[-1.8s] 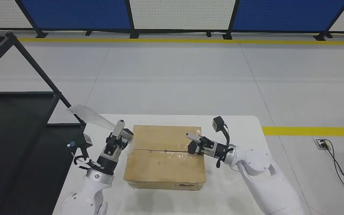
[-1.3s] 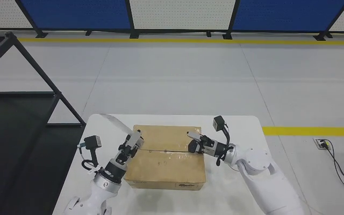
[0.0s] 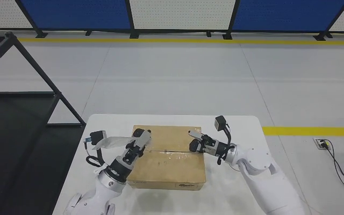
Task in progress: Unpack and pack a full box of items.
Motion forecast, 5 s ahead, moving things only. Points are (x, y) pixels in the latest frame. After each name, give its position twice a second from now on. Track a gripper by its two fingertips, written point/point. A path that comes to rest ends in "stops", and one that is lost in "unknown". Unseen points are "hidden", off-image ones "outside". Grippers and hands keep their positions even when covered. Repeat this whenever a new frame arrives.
clear tape strip: (128, 142) (83, 130) (81, 133) (88, 132) (106, 131) (121, 130) (125, 130) (127, 129) (128, 129) (133, 128) (140, 127)
robot's left gripper: (144, 131)/(149, 132) (115, 122)/(85, 112) (104, 124)/(61, 112) (119, 121)/(81, 105) (129, 123)/(95, 105) (145, 123)/(109, 101) (146, 123)/(110, 100) (146, 124)/(111, 100) (142, 123)/(107, 101) (140, 124)/(106, 103) (133, 130)/(102, 109)
robot's right gripper: (189, 132)/(191, 146) (187, 132)/(190, 146) (182, 133)/(185, 148) (178, 133)/(178, 149) (177, 133)/(177, 148) (176, 137)/(174, 147) (176, 140)/(173, 146) (171, 142)/(171, 143) (173, 142)/(173, 142) (181, 136)/(181, 136) (186, 130)/(186, 130)

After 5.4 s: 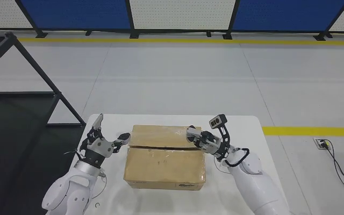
clear tape strip: (152, 131) (157, 134) (161, 138) (162, 145) (162, 150) (164, 157) (183, 150) (166, 140) (144, 127) (144, 126) (147, 125)
robot's left gripper: (129, 135)/(99, 114) (113, 138)/(78, 119) (102, 137)/(67, 120) (114, 140)/(84, 120) (116, 136)/(86, 116) (124, 134)/(97, 111) (120, 141)/(91, 119) (125, 143)/(94, 121) (127, 155)/(91, 129) (130, 156)/(95, 130) (141, 160)/(112, 133)
robot's right gripper: (186, 129)/(186, 129) (186, 130)/(186, 130) (190, 135)/(190, 135) (192, 143)/(192, 143) (193, 148)/(192, 148) (197, 143)/(197, 144) (198, 126)/(198, 126) (176, 109)/(175, 109) (156, 94)/(156, 95) (156, 94)/(156, 94) (161, 94)/(161, 94)

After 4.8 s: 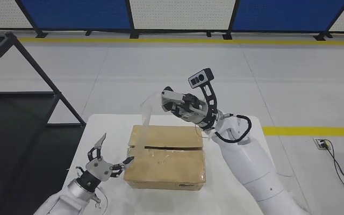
clear tape strip: (145, 125) (149, 125) (150, 123) (149, 121) (146, 117) (146, 115) (146, 117) (148, 114) (151, 108) (155, 102) (166, 98)
robot's left gripper: (135, 159)/(103, 133) (148, 162)/(120, 134) (149, 155)/(133, 138) (140, 143)/(139, 142) (124, 133)/(124, 133) (116, 133)/(116, 133) (117, 136)/(117, 136) (137, 128)/(137, 128) (153, 100)/(153, 100) (155, 84)/(154, 84) (164, 80)/(163, 80)
robot's right gripper: (161, 94)/(161, 94) (164, 93)/(164, 93) (165, 93)/(165, 93) (167, 93)/(167, 93) (182, 90)/(167, 97) (227, 85)/(195, 97) (243, 83)/(209, 94) (217, 91)/(189, 108) (218, 100)/(189, 118) (213, 111)/(186, 132) (191, 116)/(168, 140)

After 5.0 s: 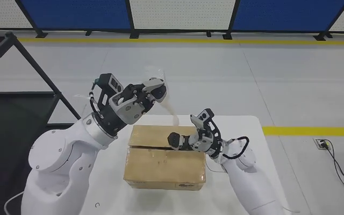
clear tape strip: (166, 98) (167, 99) (164, 99) (156, 100) (158, 101) (160, 101) (158, 100) (155, 98) (150, 96) (146, 95) (147, 94)
robot's left gripper: (164, 80)/(163, 80) (166, 81)/(166, 81) (161, 85)/(161, 85) (152, 87)/(151, 86) (153, 86)/(153, 86) (158, 88)/(158, 88) (156, 87)/(156, 87) (148, 80)/(148, 80) (147, 77)/(147, 77) (132, 67)/(131, 66) (134, 64)/(133, 64)
robot's right gripper: (191, 116)/(168, 140) (192, 106)/(170, 129) (193, 102)/(178, 117) (190, 106)/(189, 106) (208, 112)/(186, 129) (202, 117)/(177, 134) (198, 122)/(179, 131) (176, 134)/(187, 128) (183, 137)/(184, 132) (180, 139)/(185, 134) (168, 145)/(177, 137)

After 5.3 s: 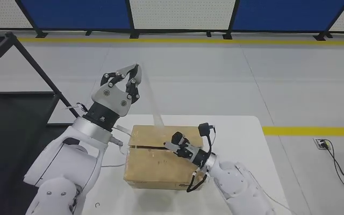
clear tape strip: (149, 94) (150, 90) (150, 87) (142, 98) (145, 113) (148, 118) (153, 127) (156, 131) (158, 134) (159, 138) (160, 142)
robot's left gripper: (138, 65)/(137, 65) (141, 63)/(141, 62) (121, 64)/(121, 63) (103, 75)/(103, 74) (106, 97)/(106, 97) (109, 103)/(108, 103) (115, 118)/(115, 118) (118, 122)/(118, 122) (125, 137)/(125, 137) (125, 140)/(124, 139) (129, 146)/(128, 146)
robot's right gripper: (165, 144)/(175, 136) (160, 137)/(168, 131) (170, 129)/(170, 129) (172, 142)/(172, 142) (177, 152)/(177, 151) (182, 151)/(182, 151) (196, 150)/(196, 150) (195, 148)/(195, 148) (198, 148)/(198, 148) (204, 142)/(204, 142) (204, 145)/(204, 146)

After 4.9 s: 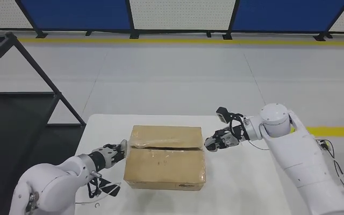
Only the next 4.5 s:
clear tape strip: (160, 141) (160, 144) (160, 145) (160, 147) (160, 149) stops
robot's left gripper: (128, 146)/(127, 145) (130, 151)/(130, 151) (133, 155)/(133, 155) (136, 160)/(136, 160) (135, 161)/(134, 161) (135, 160)/(135, 160) (136, 158)/(136, 158) (136, 154)/(136, 154) (138, 159)/(138, 159) (139, 158)/(139, 158)
robot's right gripper: (204, 145)/(204, 145) (203, 151)/(203, 151) (204, 151)/(204, 151) (206, 155)/(206, 156) (205, 154)/(206, 155) (203, 153)/(203, 154) (201, 149)/(201, 150) (201, 148)/(201, 148) (203, 144)/(203, 144) (199, 148)/(199, 148)

